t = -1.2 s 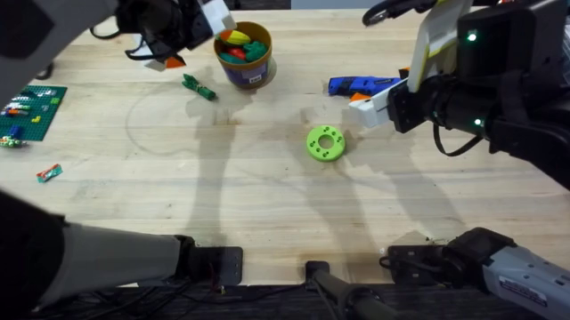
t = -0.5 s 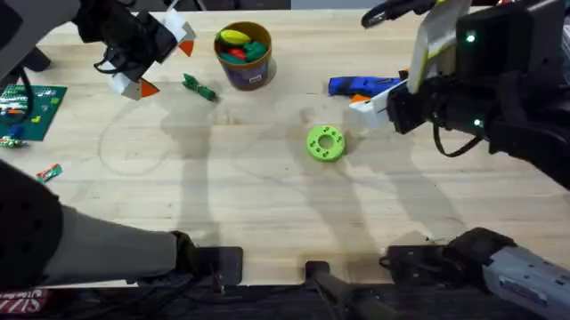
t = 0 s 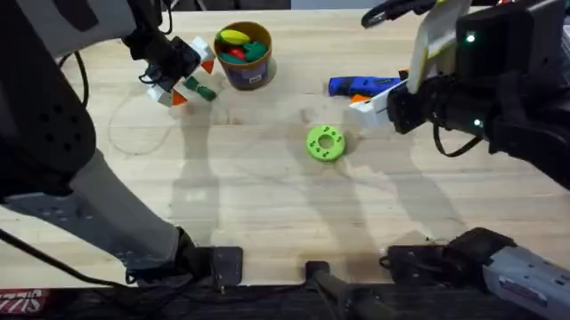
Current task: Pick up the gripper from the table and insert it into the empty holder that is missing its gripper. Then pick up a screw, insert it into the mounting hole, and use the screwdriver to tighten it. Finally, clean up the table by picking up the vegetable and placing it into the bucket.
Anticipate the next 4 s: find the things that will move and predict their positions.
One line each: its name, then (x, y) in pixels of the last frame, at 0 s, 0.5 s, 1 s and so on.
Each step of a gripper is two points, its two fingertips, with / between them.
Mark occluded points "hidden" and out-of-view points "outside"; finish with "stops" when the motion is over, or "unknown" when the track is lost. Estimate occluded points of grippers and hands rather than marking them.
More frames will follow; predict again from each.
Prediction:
green toy vegetable bundle: (199, 87) (205, 62) (211, 37) (238, 36) (251, 43) stops
robot's left gripper: (188, 99)/(208, 74) (196, 99)/(201, 94) (197, 62)/(197, 62) (235, 28)/(240, 24) (205, 26)/(243, 2) (166, 31)/(226, 30) stops
robot's right gripper: (357, 99)/(399, 77) (357, 99)/(399, 77) (357, 99)/(399, 77) (357, 99)/(399, 77) (358, 108)/(400, 86) (391, 65)/(448, 40) stops

